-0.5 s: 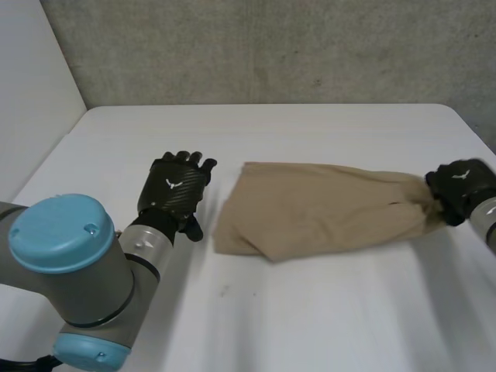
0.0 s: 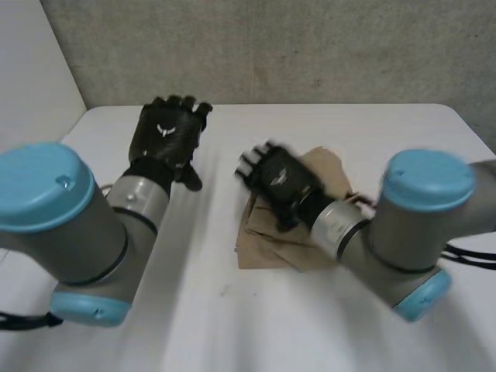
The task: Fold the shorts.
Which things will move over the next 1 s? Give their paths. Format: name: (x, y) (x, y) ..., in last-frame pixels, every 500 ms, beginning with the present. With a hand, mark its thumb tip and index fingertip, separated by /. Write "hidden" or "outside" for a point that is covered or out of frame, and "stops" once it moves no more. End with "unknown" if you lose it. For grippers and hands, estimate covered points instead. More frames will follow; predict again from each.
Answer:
left robot hand: (196, 187)/(208, 107) (248, 214)/(263, 155) (253, 238)/(273, 188)
right robot hand: (281, 229)/(238, 173) (331, 217)/(304, 158) (342, 222)/(321, 164)

